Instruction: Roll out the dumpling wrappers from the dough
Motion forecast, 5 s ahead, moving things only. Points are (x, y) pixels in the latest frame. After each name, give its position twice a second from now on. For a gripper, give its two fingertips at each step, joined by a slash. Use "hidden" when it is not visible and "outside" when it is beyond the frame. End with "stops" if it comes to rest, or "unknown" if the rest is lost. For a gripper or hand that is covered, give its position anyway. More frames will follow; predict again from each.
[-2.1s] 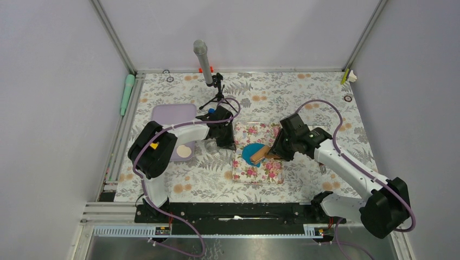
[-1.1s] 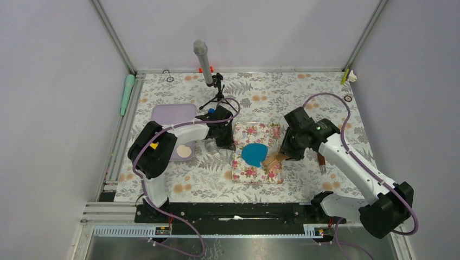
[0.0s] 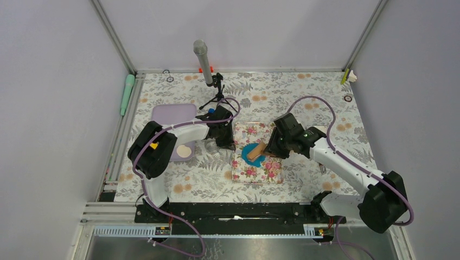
wooden dough roller: (264, 152) (267, 154) (273, 151) (285, 141) (297, 132) (300, 127) (301, 123) (302, 107) (310, 93) (306, 99) (304, 106)
robot's left gripper: (234, 148)/(234, 148) (235, 148)/(235, 148) (235, 149)/(235, 148) (235, 148)/(235, 148) (233, 148)/(234, 148) (231, 146)/(237, 145) (233, 145)/(244, 145) (222, 139)/(234, 140) (216, 137)/(229, 138) (217, 133)/(230, 134) (219, 132)/(232, 134)
robot's right gripper: (266, 153)/(271, 155) (269, 155)/(275, 158) (273, 157)/(278, 160) (280, 162)/(286, 164) (293, 129)/(300, 131) (306, 119)/(312, 122) (301, 120)/(306, 123) (299, 108)/(303, 111) (308, 89)/(312, 93) (305, 95)/(308, 100) (303, 101)/(314, 114)

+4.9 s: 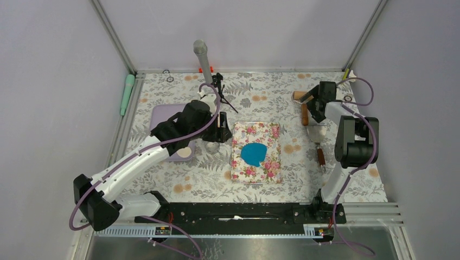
metal spatula with wooden handle: (318, 145) (318, 145) (318, 145) (318, 145) (319, 143) (313, 138) (314, 140) stops
metal ring cutter: (212, 146) (212, 146) (212, 146) (212, 146) (212, 146) (212, 146) (212, 146) (212, 146) (212, 146) (216, 146) (245, 149)
robot's left gripper: (219, 133)/(231, 134) (223, 133)/(236, 135) (221, 133)/(238, 136) (224, 133)/(241, 137) (218, 130)/(236, 130) (222, 126)/(238, 125) (215, 129)/(232, 127) (193, 145)/(206, 140) (201, 146)/(208, 143) (206, 147)/(206, 147) (247, 140)/(247, 141)
robot's right gripper: (302, 101)/(313, 115) (317, 106)/(333, 119) (317, 147)/(334, 158) (311, 154)/(323, 162) (313, 155)/(316, 157) (299, 149)/(303, 151) (306, 154)/(310, 156) (305, 149)/(318, 157) (306, 145)/(319, 154) stops

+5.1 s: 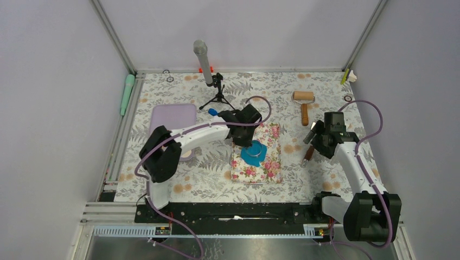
robot's left gripper: (247, 146)/(248, 146) (246, 150)/(246, 150) (247, 150)/(247, 150) (247, 151)/(247, 151) (244, 146)/(253, 149) (240, 139)/(247, 140) (238, 146)/(241, 145) (242, 150)/(245, 149) stops
robot's right gripper: (306, 142)/(320, 151) (306, 143)/(320, 152) (305, 144)/(319, 153) (305, 145)/(319, 154) (301, 143)/(316, 152) (270, 147)/(276, 149) (260, 150)/(265, 152) (260, 150)/(263, 151) stops

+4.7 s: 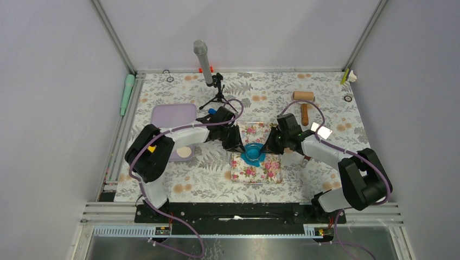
metal ring cutter: (253, 152) (253, 152) (253, 152) (253, 152) (253, 152) (254, 152) (254, 145) (254, 138) (255, 141) (257, 144) (257, 147)
flat blue dough: (254, 154) (254, 154) (254, 154) (254, 154) (254, 154) (254, 154) (254, 146) (254, 140) (256, 143) (257, 146) (258, 149)
floral tray: (256, 152) (256, 152) (256, 152) (256, 152) (256, 152) (257, 152) (257, 145) (257, 138) (258, 141) (259, 145) (259, 148)
robot's left gripper: (244, 152)/(245, 151) (245, 151)/(246, 151) (245, 152)/(246, 152) (246, 153)/(246, 153) (246, 154)/(246, 154) (247, 153)/(247, 153) (247, 144)/(248, 144) (247, 139)/(248, 139) (249, 142)/(249, 142) (250, 147)/(250, 147) (250, 147)/(250, 147)
robot's right gripper: (261, 150)/(261, 150) (261, 150)/(261, 150) (261, 151)/(261, 151) (261, 151)/(261, 151) (261, 152)/(261, 152) (263, 153)/(263, 153) (263, 144)/(263, 144) (262, 136)/(262, 136) (265, 144)/(265, 144) (265, 148)/(265, 148) (265, 148)/(265, 148)

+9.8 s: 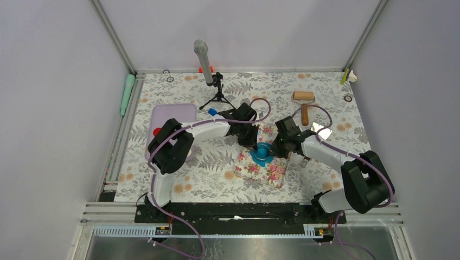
robot's left gripper: (256, 152)/(256, 152) (255, 153)/(255, 153) (255, 153)/(255, 153) (253, 152)/(254, 152) (256, 151)/(256, 151) (257, 152)/(257, 152) (257, 152)/(257, 152) (257, 151)/(257, 151) (255, 154)/(258, 155) (252, 152)/(255, 153) (245, 153)/(250, 154)

